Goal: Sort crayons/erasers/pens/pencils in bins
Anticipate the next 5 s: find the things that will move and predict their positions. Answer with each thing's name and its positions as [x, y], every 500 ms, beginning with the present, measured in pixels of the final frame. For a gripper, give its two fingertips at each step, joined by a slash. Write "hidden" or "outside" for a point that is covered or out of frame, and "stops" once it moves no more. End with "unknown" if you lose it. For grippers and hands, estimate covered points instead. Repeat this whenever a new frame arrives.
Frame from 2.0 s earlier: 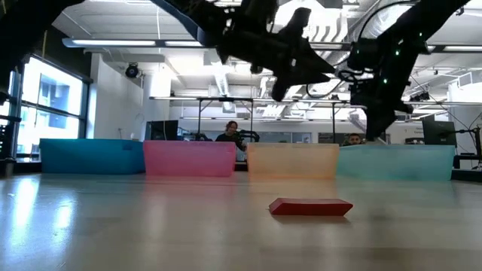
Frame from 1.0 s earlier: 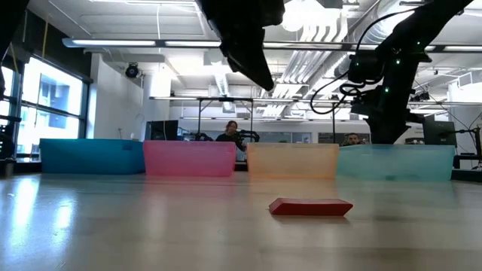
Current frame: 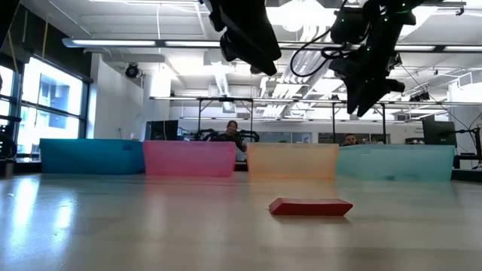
red eraser: [310, 207] [310, 207] [310, 207] [310, 207] [310, 207] [310, 207] [310, 207] [317, 180] [324, 154] [318, 135] [292, 129]
robot's left gripper: [277, 51]/[281, 34] [271, 30]/[277, 4] [264, 25]/outside outside [279, 76]/[295, 51] [301, 136]/[324, 125] [290, 181]/[309, 190] [287, 191]/[291, 195] [312, 154]/[318, 155] [312, 96]/[317, 95] [278, 108]/[281, 108]
robot's right gripper: [351, 115]/[359, 117] [348, 109]/[356, 111] [349, 109]/[357, 112] [347, 108]/[355, 111] [347, 108]/[355, 111] [346, 108]/[354, 111] [346, 108]/[354, 111] [349, 100]/[357, 103] [357, 73]/[363, 79] [365, 56]/[369, 64] [363, 59]/[369, 66]

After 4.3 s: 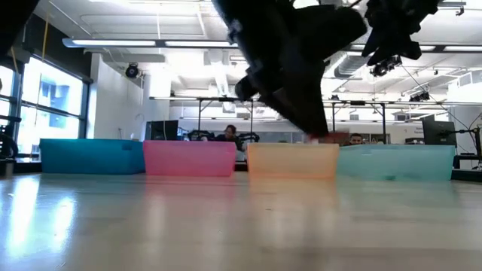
red eraser: [328, 138] [302, 131] [276, 125] [276, 128] hidden hidden hidden hidden hidden hidden hidden
robot's left gripper: [319, 114]/[325, 113] [288, 102]/[292, 101] [271, 112]/[274, 112] [273, 115]/[275, 115] [272, 115]/[279, 113] [272, 84]/[280, 78] [260, 48]/[265, 37] [233, 54]/[235, 44] [182, 32]/[181, 30] [149, 17]/[149, 17] [134, 39]/[134, 39]
robot's right gripper: [364, 59]/[368, 67] [364, 57]/[369, 64] [360, 67]/[368, 72] [354, 83]/[363, 86] [350, 83]/[359, 86] [347, 81]/[355, 85] [339, 76]/[346, 80] [336, 74]/[342, 77] [319, 59]/[325, 62] [322, 62]/[328, 65] [324, 63]/[329, 66]

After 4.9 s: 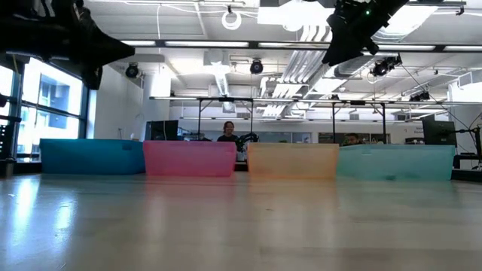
robot's left gripper: [136, 35]/[136, 35] [130, 49]/[130, 49] [135, 58]/[135, 58] stops
robot's right gripper: [324, 64]/[330, 66] [325, 61]/[330, 63] [342, 40]/[348, 42] [363, 47]/[367, 51] [360, 72]/[361, 76] [371, 86]/[371, 86] [381, 80]/[381, 80] [377, 97]/[377, 97] stops

